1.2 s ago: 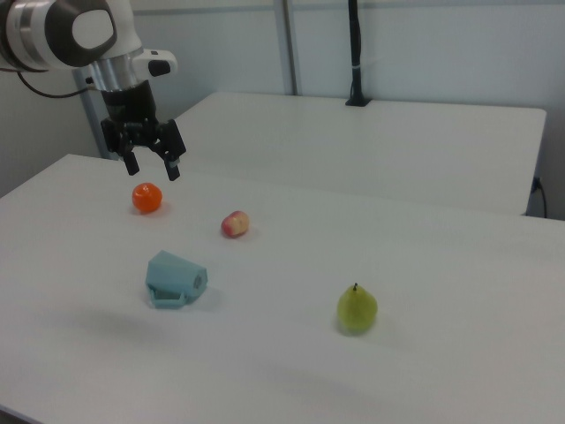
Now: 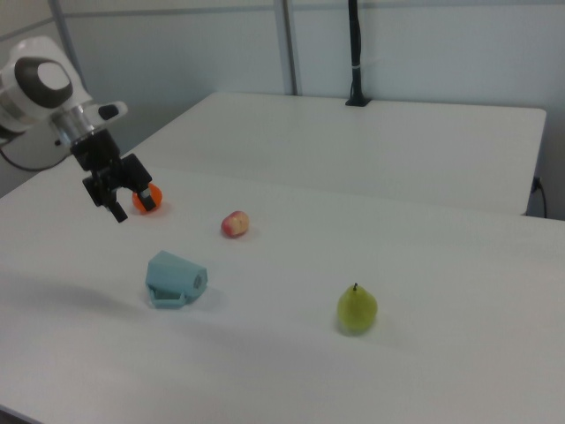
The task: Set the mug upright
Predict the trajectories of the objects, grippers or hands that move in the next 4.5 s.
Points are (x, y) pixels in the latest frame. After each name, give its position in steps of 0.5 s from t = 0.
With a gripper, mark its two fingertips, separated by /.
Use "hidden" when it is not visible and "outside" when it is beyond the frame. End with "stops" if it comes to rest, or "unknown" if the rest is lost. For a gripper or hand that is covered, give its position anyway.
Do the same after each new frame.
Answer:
light blue mug: (177, 278) (177, 278) (178, 279) (180, 279) (183, 270) (181, 263) (172, 257) (163, 251) stops
black robot gripper: (122, 220)/(151, 208) (140, 255)/(160, 238) (159, 273)/(173, 258) (177, 271)/(187, 266) (183, 261)/(189, 258) (183, 254)/(188, 252) (178, 249)/(183, 249) (173, 244)/(178, 245) (158, 226)/(179, 229) (144, 208)/(184, 210)

